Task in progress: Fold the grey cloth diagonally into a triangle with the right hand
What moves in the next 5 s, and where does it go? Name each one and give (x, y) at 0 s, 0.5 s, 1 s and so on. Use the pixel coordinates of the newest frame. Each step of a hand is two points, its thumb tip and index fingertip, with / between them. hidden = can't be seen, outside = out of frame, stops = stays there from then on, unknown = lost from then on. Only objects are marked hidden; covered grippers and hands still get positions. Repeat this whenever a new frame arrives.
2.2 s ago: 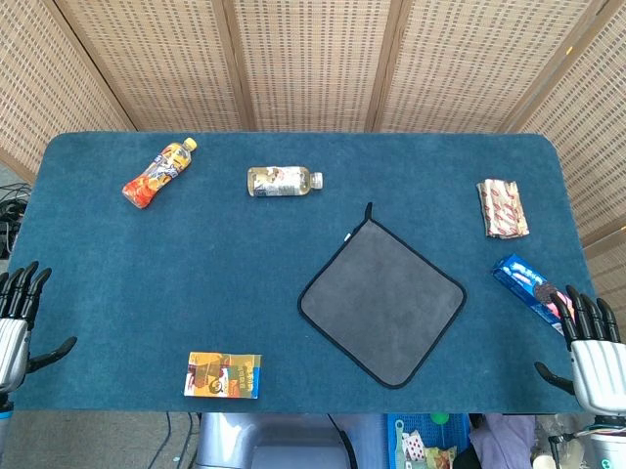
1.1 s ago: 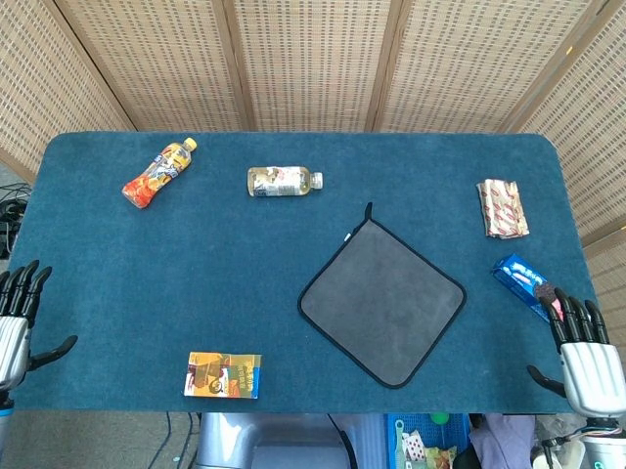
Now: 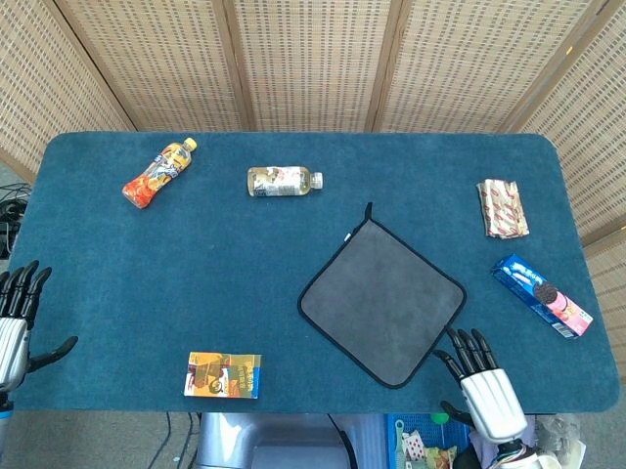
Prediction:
right robot hand: (441, 403)/(434, 352) (413, 405)/(401, 356) (406, 401)/(394, 345) (400, 398)/(388, 337) (394, 396)/(383, 334) (389, 394)/(379, 333) (389, 391)/(380, 330) (388, 384)/(380, 326) (392, 376)/(383, 329) (397, 377)/(388, 343) (399, 375)/(395, 358)

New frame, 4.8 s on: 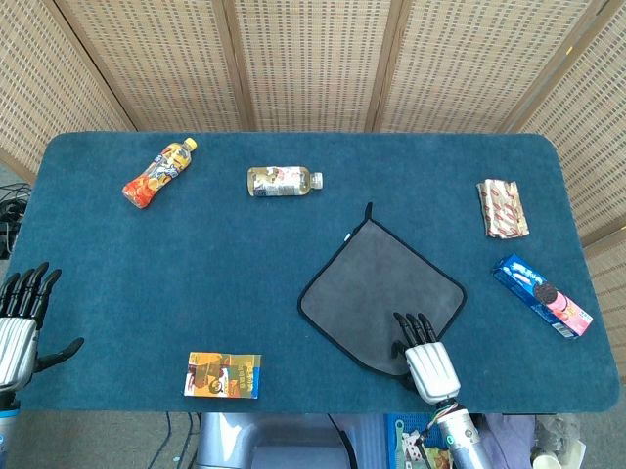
grey cloth with green underside: (382, 301) (382, 301) (382, 300) (382, 299) (381, 295) (379, 289) (377, 284) (376, 281) (376, 278) (376, 275) (377, 272)
left robot hand: (83, 339)/(61, 271) (83, 339)/(61, 270) (82, 339)/(59, 270) (81, 338)/(57, 269) (80, 337)/(55, 267) (79, 334)/(54, 265) (79, 332)/(53, 263) (78, 330)/(52, 261) (77, 329)/(51, 259) stops
right robot hand: (399, 376)/(393, 356) (398, 373)/(397, 361) (397, 372)/(397, 362) (396, 363)/(396, 355) (391, 345)/(394, 337) (386, 315)/(390, 309) (378, 293)/(382, 288) (372, 278)/(375, 272) (371, 263)/(374, 257) (370, 252)/(372, 246) (371, 243)/(373, 237)

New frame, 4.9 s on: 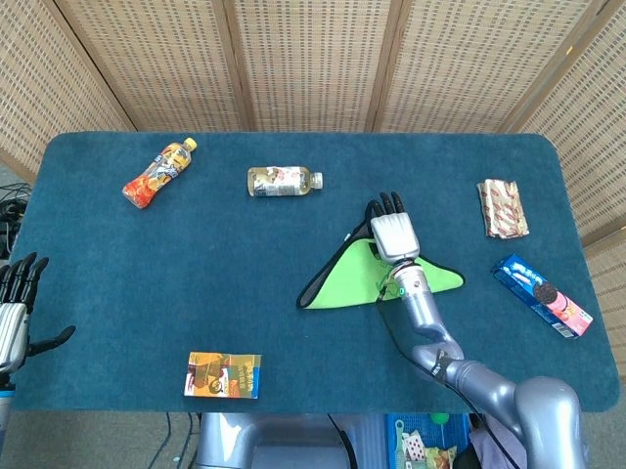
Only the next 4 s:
right robot hand: (371, 244)/(373, 238) (374, 239)/(376, 233) (379, 235)/(381, 229) (381, 234)/(383, 227) (381, 233)/(383, 225) (380, 231)/(382, 223) (381, 234)/(377, 203) (385, 236)/(377, 181) (408, 264)/(399, 204)

